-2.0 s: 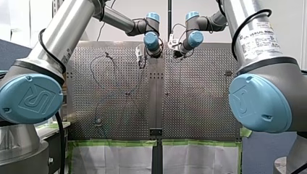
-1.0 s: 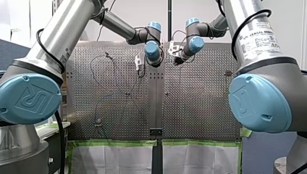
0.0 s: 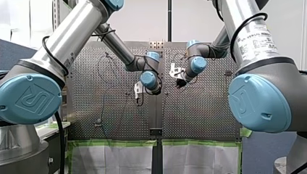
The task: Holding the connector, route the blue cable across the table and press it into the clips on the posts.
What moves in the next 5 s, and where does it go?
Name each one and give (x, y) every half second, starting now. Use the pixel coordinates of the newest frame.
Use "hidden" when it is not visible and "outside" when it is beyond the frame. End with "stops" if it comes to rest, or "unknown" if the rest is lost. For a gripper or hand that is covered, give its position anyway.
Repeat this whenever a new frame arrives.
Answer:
blue cable with connector: (126, 86) (126, 85) (127, 85) (128, 84) (129, 84) (130, 84) (130, 84) (131, 83) stops
robot's left gripper: (158, 90) (158, 96) (161, 97) (160, 93) (157, 90) (157, 91) (158, 89) (162, 90) (174, 86) (179, 94) (181, 95)
robot's right gripper: (178, 85) (178, 94) (180, 93) (183, 93) (185, 92) (186, 91) (189, 91) (192, 93) (195, 92) stops

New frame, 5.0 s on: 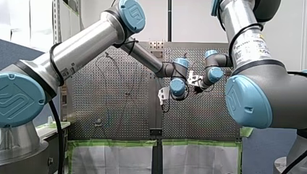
robot's left gripper: (181, 95) (179, 87) (181, 93) (181, 97) (181, 97) (181, 93) (181, 80) (182, 70) (181, 63) (181, 59) (179, 56)
robot's right gripper: (195, 90) (195, 90) (195, 90) (195, 90) (194, 90) (194, 88) (194, 72) (196, 62) (196, 57) (196, 53) (196, 54)

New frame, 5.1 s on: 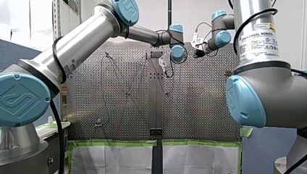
robot's left gripper: (177, 57) (175, 60) (177, 60) (178, 62) (180, 55) (176, 45) (169, 36) (167, 27) (168, 44) (167, 52) (164, 61)

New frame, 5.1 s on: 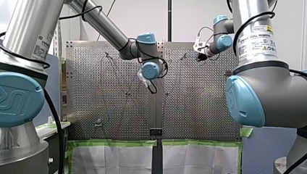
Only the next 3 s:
robot's left gripper: (163, 63) (159, 70) (154, 77) (150, 82) stops

